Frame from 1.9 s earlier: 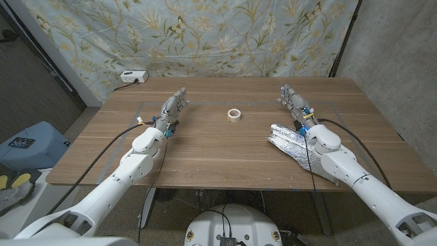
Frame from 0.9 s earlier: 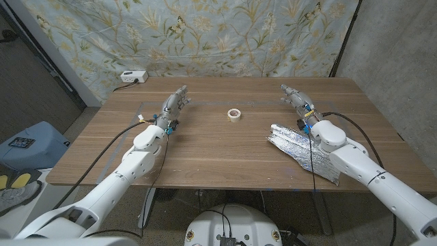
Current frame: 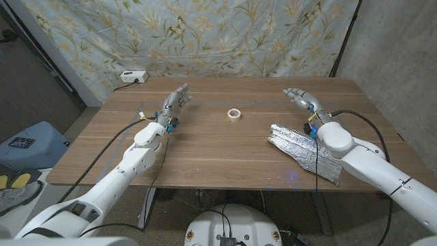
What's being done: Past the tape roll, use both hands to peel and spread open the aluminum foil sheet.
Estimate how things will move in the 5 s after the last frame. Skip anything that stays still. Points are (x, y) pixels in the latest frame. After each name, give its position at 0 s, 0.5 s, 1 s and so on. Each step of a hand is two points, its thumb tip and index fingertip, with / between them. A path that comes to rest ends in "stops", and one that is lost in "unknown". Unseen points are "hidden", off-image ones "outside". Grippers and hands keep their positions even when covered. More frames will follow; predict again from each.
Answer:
right robot hand: (284, 91)/(287, 89) (285, 95)/(292, 91) (285, 98)/(294, 94) (286, 101)/(296, 95) (287, 105)/(296, 98) (287, 111)/(296, 102) (287, 118)/(296, 106) (290, 124)/(298, 111) (293, 129)/(301, 116) (293, 135)/(302, 121) (294, 139)/(303, 125)

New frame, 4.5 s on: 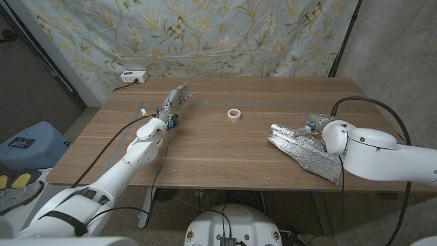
right robot hand: (293, 135)/(302, 121) (294, 139)/(303, 125) (297, 140)/(307, 127) (296, 141)/(306, 129) (293, 141)/(302, 129) (292, 141)/(300, 130) (294, 142)/(301, 132) (296, 143)/(302, 134) stops

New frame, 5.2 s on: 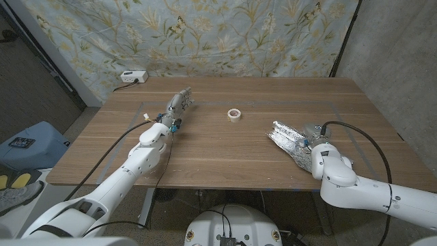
aluminum foil roll: (307, 151) (310, 152) (310, 152) (311, 152) (311, 151) (311, 150) (312, 147) (312, 142) (309, 139) (305, 137) (302, 136)
left robot hand: (190, 87)/(192, 92) (190, 87)/(193, 92) (191, 87)/(193, 92) (192, 88)/(194, 92) (194, 88)/(196, 91) (195, 87)/(197, 90) (197, 85)/(199, 87) (199, 82)/(202, 81) (201, 81)/(204, 79) stops
right robot hand: (297, 144)/(302, 133) (300, 144)/(305, 133) (300, 143)/(306, 133) (301, 142)/(307, 132) (300, 141)/(307, 132) (300, 139)/(307, 132) (300, 136)/(307, 131) (299, 134)/(308, 130) (296, 131)/(306, 129) (293, 128)/(303, 127) (291, 126)/(301, 126)

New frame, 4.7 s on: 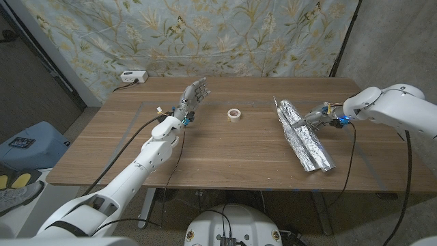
aluminum foil roll: (304, 136) (301, 135) (299, 134) (297, 133) (296, 132) (294, 130) (291, 128) (289, 125) (288, 123) stops
left robot hand: (202, 80)/(206, 78) (203, 80)/(208, 79) (206, 78)/(211, 77) (209, 76)/(214, 75) (217, 76)/(222, 77) (229, 79)/(235, 80) (238, 83)/(242, 84) (250, 88)/(244, 95) (257, 91)/(247, 99) (261, 92)/(251, 101) (265, 93)/(255, 103)
right robot hand: (292, 126)/(302, 126) (290, 125)/(300, 125) (288, 123)/(298, 124) (287, 122)/(296, 122) (285, 121)/(295, 122) (283, 120)/(293, 120) (281, 117)/(291, 118) (280, 115)/(289, 115) stops

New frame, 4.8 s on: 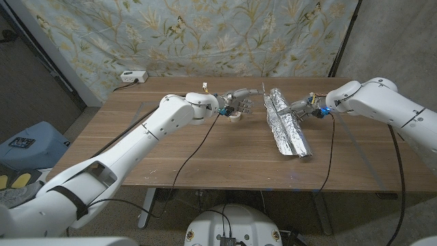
aluminum foil roll: (287, 123) (286, 122) (285, 121) (283, 122) (282, 122) (281, 122) (279, 122) stops
left robot hand: (264, 92)/(254, 103) (266, 95)/(256, 104) (269, 98)/(258, 106) (267, 101)/(260, 107) (265, 104)/(262, 109) (263, 106)/(262, 111) (261, 109)/(261, 112) (261, 111)/(260, 113) (259, 110)/(258, 111) (258, 108)/(257, 109) (256, 106)/(255, 108)

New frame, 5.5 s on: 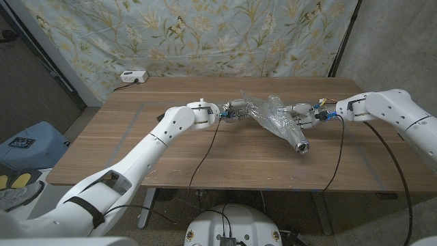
left robot hand: (255, 106)/(254, 108) (254, 105)/(253, 108) (253, 104)/(252, 107) (251, 103)/(250, 107) (249, 103)/(248, 106) (249, 103)/(248, 106) (249, 103)/(248, 106) (249, 103)/(248, 106) (247, 103)/(246, 106) stops

